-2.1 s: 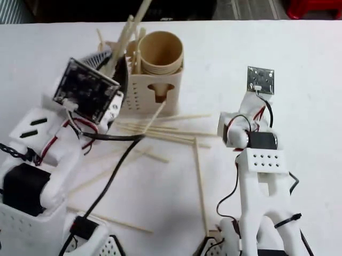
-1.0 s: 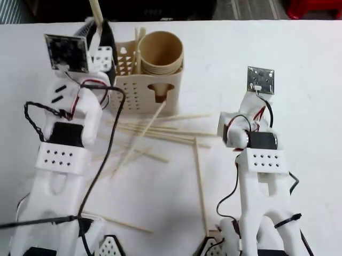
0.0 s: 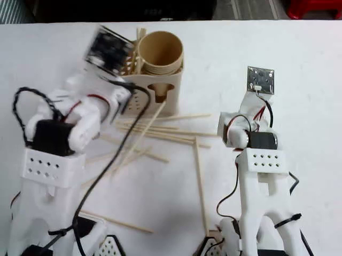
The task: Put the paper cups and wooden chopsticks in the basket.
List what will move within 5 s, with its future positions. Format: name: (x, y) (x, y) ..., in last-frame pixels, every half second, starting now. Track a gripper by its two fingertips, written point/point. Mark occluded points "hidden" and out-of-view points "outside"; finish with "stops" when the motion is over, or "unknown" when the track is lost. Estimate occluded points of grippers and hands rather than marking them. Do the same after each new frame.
beige plastic basket: (141, 79) (141, 79) (141, 79) (141, 79) (159, 89) (170, 95) (170, 95) (170, 95) (175, 89) (185, 75) (190, 69)
stack of brown paper cups: (160, 57) (160, 57) (160, 57) (160, 57) (179, 73) (191, 84) (191, 84) (191, 84) (197, 71) (212, 55) (218, 49)
wooden chopstick: hidden hidden (109, 61) (109, 61) (137, 69) (155, 75) (154, 75) (154, 75) (155, 65) hidden hidden
wooden chopstick: hidden hidden (115, 61) (115, 61) (140, 68) (156, 72) (156, 72) (156, 72) (158, 61) hidden hidden
wooden chopstick: (139, 139) (139, 139) (139, 139) (139, 139) hidden hidden (123, 149) (123, 143) (125, 118) (122, 91) (119, 84)
wooden chopstick: (124, 145) (124, 145) (124, 145) (124, 145) (128, 137) (132, 129) (133, 128) stops
wooden chopstick: (149, 134) (149, 134) (149, 134) (149, 134) (152, 137) (155, 140) stops
wooden chopstick: (162, 137) (162, 137) (162, 137) (162, 137) (168, 140) (171, 142) stops
wooden chopstick: (163, 118) (163, 118) (163, 118) (163, 118) (168, 137) (172, 149) stops
left gripper: (111, 61)/(126, 69) (125, 105)/(140, 117) (133, 133)/(147, 147) (131, 139)/(144, 153) (137, 146)/(143, 156) (133, 145)/(137, 151) (125, 145)/(129, 150) (121, 141)/(125, 145) (120, 117)/(124, 122) (115, 96)/(120, 100) (110, 93)/(116, 97)

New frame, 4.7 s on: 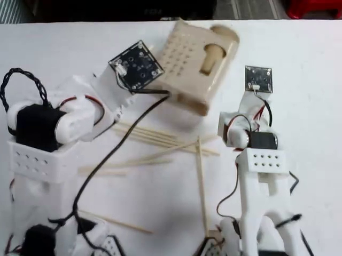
beige plastic basket: (190, 69) (190, 70) (189, 70) (189, 71) (189, 71) (189, 71) (189, 71) (189, 71) (189, 71) (185, 73) (181, 78)
stack of brown paper cups: (219, 49) (218, 50) (218, 50) (217, 51) (217, 51) (217, 51) (217, 51) (217, 51) (217, 51) (212, 52) (207, 57)
wooden chopstick: hidden hidden hidden (191, 51) (191, 51) (191, 51) (191, 51) (191, 51) (191, 51) (192, 46) (194, 43)
wooden chopstick: (120, 83) (118, 85) (116, 87) (114, 90) hidden (63, 116) stops
left gripper: (111, 90)/(117, 94) (108, 96)/(115, 99) (106, 101)/(113, 105) (105, 110)/(114, 112) (98, 115)/(119, 120) (90, 117)/(111, 121) (88, 118)/(108, 120) (87, 118)/(107, 120) (87, 117)/(106, 119) (84, 117)/(103, 118) (83, 117)/(103, 118)
right gripper: (238, 120)/(250, 121) (238, 120)/(250, 121) (238, 120)/(250, 121) (238, 120)/(250, 121) (239, 114)/(252, 115) (212, 97)/(227, 96) (199, 92)/(213, 90) (191, 91)/(204, 89) (182, 90)/(195, 87) (167, 102)/(179, 98) (158, 116)/(170, 110)

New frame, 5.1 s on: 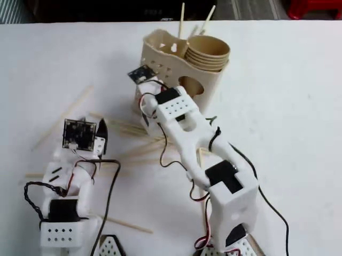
beige plastic basket: (180, 79) (195, 73) (198, 72) (197, 72) (190, 73) (184, 77) (181, 90) (180, 90) (175, 92) stops
stack of brown paper cups: (206, 59) (226, 56) (229, 57) (229, 57) (218, 53) (210, 57) (202, 76) (200, 77) (194, 79) stops
wooden chopstick: (172, 149) (172, 149) (172, 149) (172, 149) (172, 149) (172, 149) (174, 160) stops
right gripper: (157, 118)/(169, 112) (151, 121)/(163, 114) (174, 96)/(187, 91) (179, 92)/(192, 87) (173, 96)/(186, 91) (156, 111)/(169, 105) (149, 137)/(161, 129) (142, 134)/(154, 125) (136, 119)/(148, 108) (139, 95)/(152, 84) (140, 81)/(154, 68)

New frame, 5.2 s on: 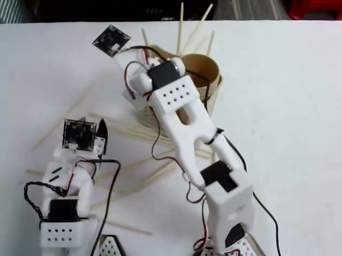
beige plastic basket: (176, 91) (178, 84) (178, 77) stops
stack of brown paper cups: (196, 78) (196, 73) (195, 67) (193, 65) stops
wooden chopstick: (133, 126) (133, 126) (133, 126) (133, 126) (133, 126) (133, 126) (133, 127) (133, 128) (127, 141) (123, 117) (96, 48)
wooden chopstick: (155, 140) (155, 140) (155, 140) (155, 140) (155, 140) (155, 140) (155, 140) (155, 140) (155, 145) (155, 149) (155, 149)
wooden chopstick: (165, 144) (165, 144) (165, 144) (165, 144) (165, 144) (165, 144) (165, 144) (165, 144) (162, 147) (161, 151) (161, 151)
wooden chopstick: (176, 159) (178, 154) (178, 150) (178, 150) (178, 150) (178, 150) (178, 150) (178, 150) (181, 154) (183, 157) (183, 157)
left gripper: (83, 117)/(103, 118) (83, 117)/(103, 118) (83, 117)/(103, 118) (77, 116)/(96, 116) (62, 115)/(81, 112) (45, 122)/(63, 118) (41, 124)/(60, 119) stops
right gripper: (140, 77)/(154, 64) (146, 73)/(154, 60) (151, 68)/(155, 57) (149, 67)/(155, 55) (145, 75)/(152, 61) (133, 118)/(140, 103) (132, 133)/(140, 118) (134, 140)/(142, 125) (133, 141)/(136, 137) (123, 121)/(127, 116) (110, 70)/(115, 66)

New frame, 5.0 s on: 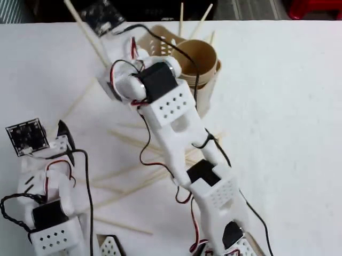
wooden chopstick: (96, 48) (103, 35) hidden hidden hidden hidden (181, 61) stops
wooden chopstick: (183, 157) (183, 157) (183, 157) (183, 157) (183, 157) (183, 157) (183, 157) (183, 157) (183, 157) (185, 159) (192, 169)
right gripper: (110, 70)/(115, 66) (111, 26)/(119, 22) (137, 7)/(147, 4) (153, 8)/(167, 4) (158, 11)/(178, 6) (168, 29)/(188, 26) (145, 74)/(161, 63) (136, 128)/(151, 116) (135, 146)/(147, 136) (136, 143)/(141, 138) (127, 117)/(132, 112)

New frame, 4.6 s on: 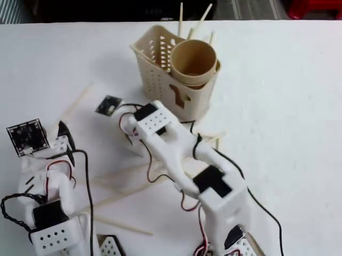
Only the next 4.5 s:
wooden chopstick: (151, 150) hidden (124, 33) (147, 30) (168, 45) (155, 63) stops
wooden chopstick: (160, 154) (162, 158) (162, 159) (162, 159) (162, 159) (162, 159) (162, 159) (162, 159) (161, 164) (156, 167)
wooden chopstick: (185, 159) (194, 171) (196, 174) (196, 174) (196, 174) (196, 174) (196, 174) (196, 174) (196, 174) (197, 181)
right gripper: (136, 142)/(140, 138) (125, 110)/(130, 105) (119, 44)/(127, 40) (142, 24)/(153, 22) (151, 34)/(168, 26) (159, 76)/(177, 65) (143, 153)/(161, 134) (135, 180)/(153, 157) (134, 176)/(147, 161) (136, 165)/(142, 159)

